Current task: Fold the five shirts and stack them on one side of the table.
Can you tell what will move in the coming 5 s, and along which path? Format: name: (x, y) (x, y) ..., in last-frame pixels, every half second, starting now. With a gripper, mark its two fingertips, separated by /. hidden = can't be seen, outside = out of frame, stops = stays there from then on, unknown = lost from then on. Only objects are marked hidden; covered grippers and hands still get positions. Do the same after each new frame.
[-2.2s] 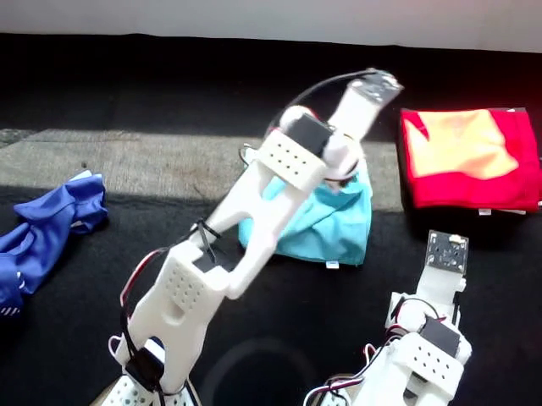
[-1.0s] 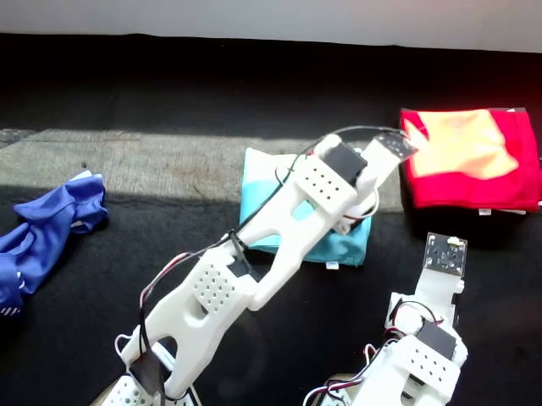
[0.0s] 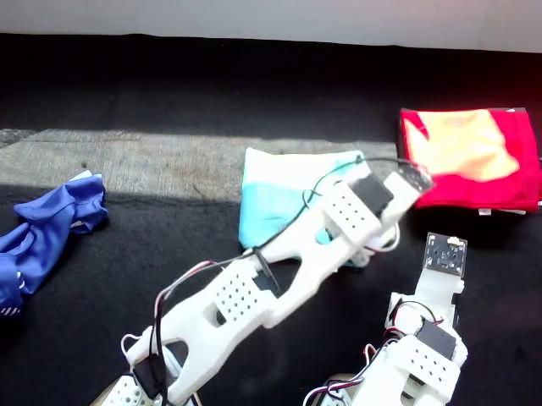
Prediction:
left gripper: (343, 244)/(350, 248) (349, 246)/(356, 250) (342, 225)/(349, 228) (339, 233)/(345, 237) (311, 205)/(318, 208) (264, 222)/(271, 225) (257, 218)/(264, 221) (234, 207)/(241, 210) (195, 195)/(202, 197) (179, 195)/(185, 197) (176, 196)/(183, 198)
right gripper: (405, 317)/(412, 320) (405, 317)/(412, 320) (405, 317)/(412, 320) (405, 316)/(412, 318) (405, 294)/(414, 296) (389, 217)/(406, 218) (360, 187)/(380, 187) (345, 170)/(365, 170) (357, 167)/(377, 167) (367, 155)/(388, 155) (358, 164)/(375, 164)

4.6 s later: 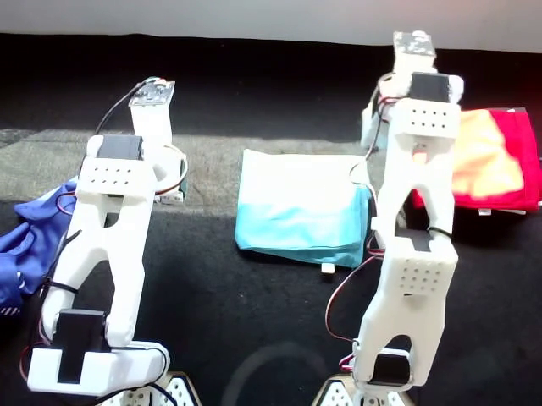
folded turquoise shirt: (302, 208) (303, 208) (303, 207) (309, 203) (336, 181) (367, 163) (409, 162) (452, 161) (463, 161) (467, 161) (468, 161)
right gripper: (369, 152)/(390, 152) (355, 167)/(371, 166) (340, 181)/(352, 181) (332, 188)/(340, 187) (351, 161)/(359, 161) (377, 141)/(385, 140) (434, 142)/(441, 143) (490, 144)/(497, 147) (502, 145)/(510, 149) (502, 146)/(512, 151) (487, 144)/(509, 153)

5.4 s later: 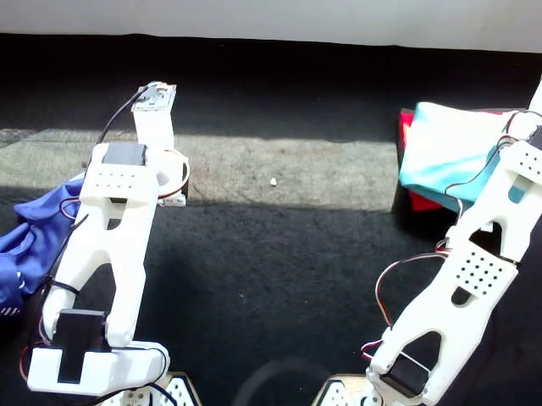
blue shirt with white print: (41, 240) (41, 240) (41, 240) (41, 240) (41, 240) (41, 240) (41, 240) (41, 240) (41, 237) (51, 225) (135, 226)
left gripper: (176, 198)/(183, 200) (121, 205)/(131, 206) outside outside outside (33, 233)/(51, 228) outside outside (23, 219)/(30, 217) (91, 183)/(98, 180) (250, 183)/(257, 185)
right gripper: (496, 161)/(517, 170) (512, 145)/(531, 154) (476, 156)/(496, 162) (439, 166)/(461, 170) (398, 197)/(421, 198) (377, 252)/(398, 250) (375, 260)/(395, 258) (375, 261)/(395, 258) (375, 261)/(395, 258) (404, 249)/(423, 251) (430, 254)/(448, 260)

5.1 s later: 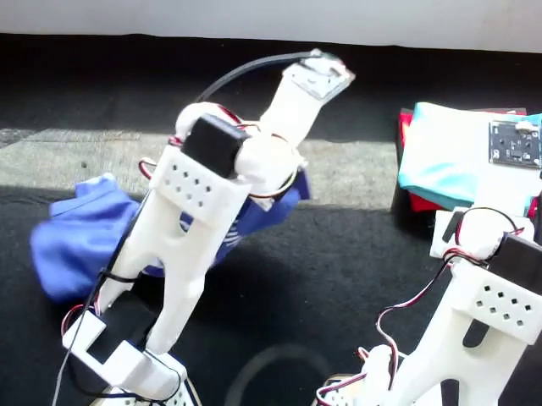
blue shirt with white print: (152, 227) (237, 211) (318, 193) (238, 215) (198, 236) (184, 256) (184, 255) (188, 247) (205, 228) (231, 201) (238, 196)
left gripper: (282, 183)/(289, 186) (348, 158)/(354, 165) (375, 106)/(382, 114) (193, 117)/(200, 120) (94, 166)/(101, 165) (49, 240)/(56, 237) (33, 250)/(47, 243) (24, 243)/(46, 233) (48, 228)/(75, 216) (82, 222)/(109, 210) (69, 249)/(97, 238)
right gripper: (435, 255)/(453, 261) (435, 270)/(452, 278) (431, 274)/(448, 282) (397, 262)/(414, 266) (351, 242)/(370, 242) (298, 218)/(319, 214) (291, 200)/(308, 196) (296, 184)/(307, 181) (313, 160)/(321, 158) (340, 133)/(348, 131) (346, 123)/(361, 122)

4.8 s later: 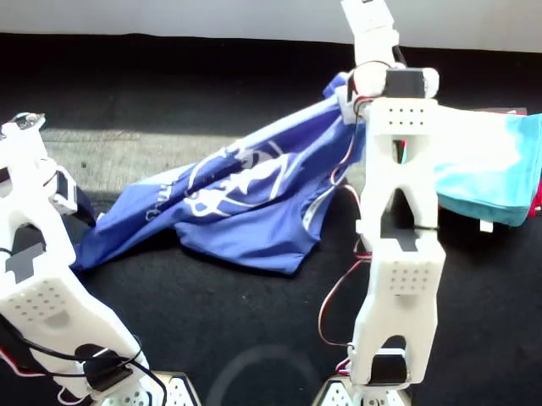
blue shirt with white print: (237, 195) (239, 199) (239, 199) (239, 199) (239, 199) (239, 199) (240, 193) (247, 185) (262, 179) (277, 173) (283, 169)
left gripper: (68, 239)/(95, 226) (71, 262)/(101, 257) (65, 265)/(93, 258) (60, 267)/(84, 259) (58, 270)/(78, 262) (70, 275)/(81, 271) (80, 277)/(87, 274) (98, 269)/(108, 269) (130, 253)/(147, 258) (162, 237)/(186, 247) (185, 217)/(205, 225)
right gripper: (347, 124)/(356, 122) (345, 123)/(369, 123) (327, 143)/(351, 142) (310, 164)/(333, 161) (291, 193)/(312, 188) (267, 254)/(282, 247) (280, 250)/(291, 244) (312, 210)/(319, 207) (331, 181)/(339, 178) (351, 152)/(358, 150) (362, 136)/(369, 134)

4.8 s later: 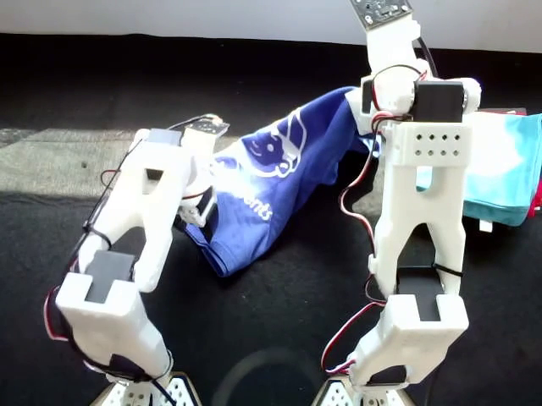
blue shirt with white print: (286, 169) (278, 169) (266, 171) (266, 168) (267, 167) (271, 163) (279, 149) stops
left gripper: (181, 228)/(209, 240) (190, 202)/(198, 203) (160, 170)/(169, 170) (152, 168)/(170, 166) (158, 183)/(181, 185) (176, 199)/(196, 204) (180, 175)/(189, 176) (165, 173)/(179, 177) (165, 188)/(187, 195) (176, 198)/(194, 200) (185, 195)/(194, 195)
right gripper: (362, 134)/(370, 133) (361, 139)/(368, 137) (349, 156)/(357, 155) (358, 144)/(366, 142) (362, 138)/(369, 136) (363, 135)/(371, 133) (370, 130)/(377, 128) (370, 134)/(377, 133) (367, 138)/(374, 136) stops

